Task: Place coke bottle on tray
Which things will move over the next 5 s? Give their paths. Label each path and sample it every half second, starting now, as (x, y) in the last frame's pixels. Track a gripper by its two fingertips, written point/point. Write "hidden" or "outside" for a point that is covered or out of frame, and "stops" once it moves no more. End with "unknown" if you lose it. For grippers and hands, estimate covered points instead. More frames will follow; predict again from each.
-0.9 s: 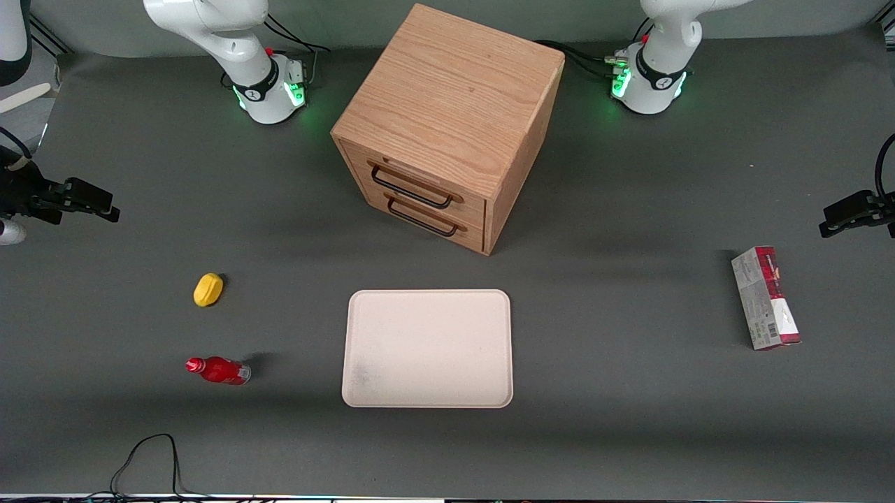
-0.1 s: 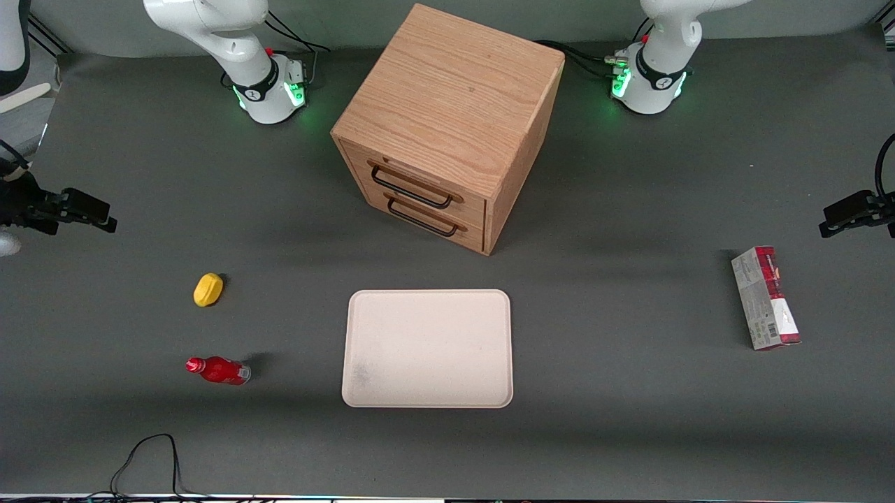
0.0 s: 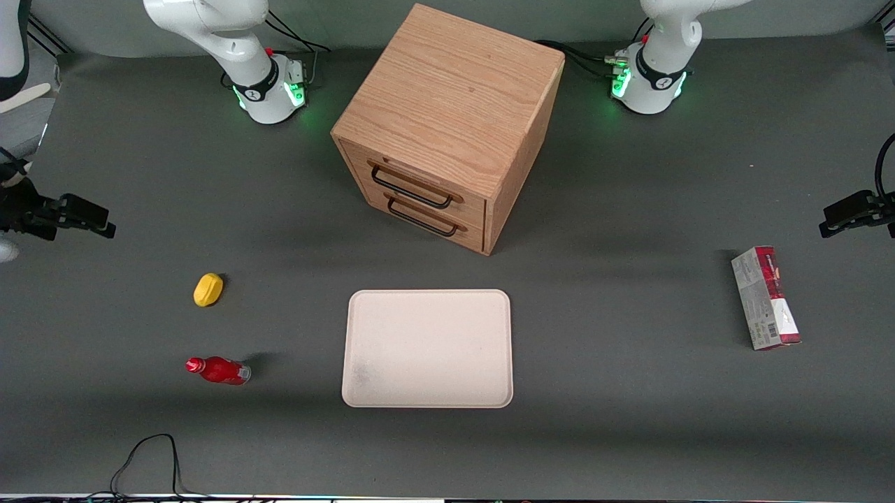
red coke bottle: (220, 370) (220, 370) (220, 370) (220, 370) (220, 370) (220, 370) (220, 370) (220, 370) (218, 366) (180, 329) (149, 276)
gripper: (58, 238)/(112, 235) (74, 298)/(129, 294) (96, 342)/(149, 338) (137, 363)/(184, 359) (169, 373)/(212, 369) (182, 369)/(223, 365) (182, 369)/(224, 365) (186, 369)/(219, 366) (196, 367)/(210, 366) (146, 328)/(162, 327) (96, 255)/(115, 252)

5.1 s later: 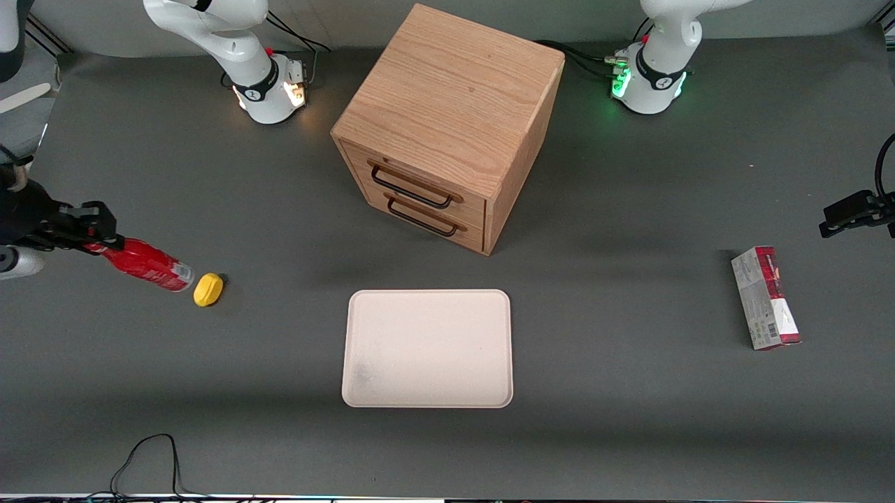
red coke bottle: (144, 263) (254, 284) (315, 295) (345, 335) (352, 352) (356, 362) stops
gripper: (102, 250)/(122, 246) (229, 269)/(249, 263) (305, 270)/(324, 264) (323, 330)/(340, 326) (337, 354)/(352, 349) (344, 358)/(358, 353) (326, 362)/(367, 349) (277, 318)/(327, 305) (202, 276)/(260, 267) (112, 246)/(169, 243) (62, 235)/(118, 234)

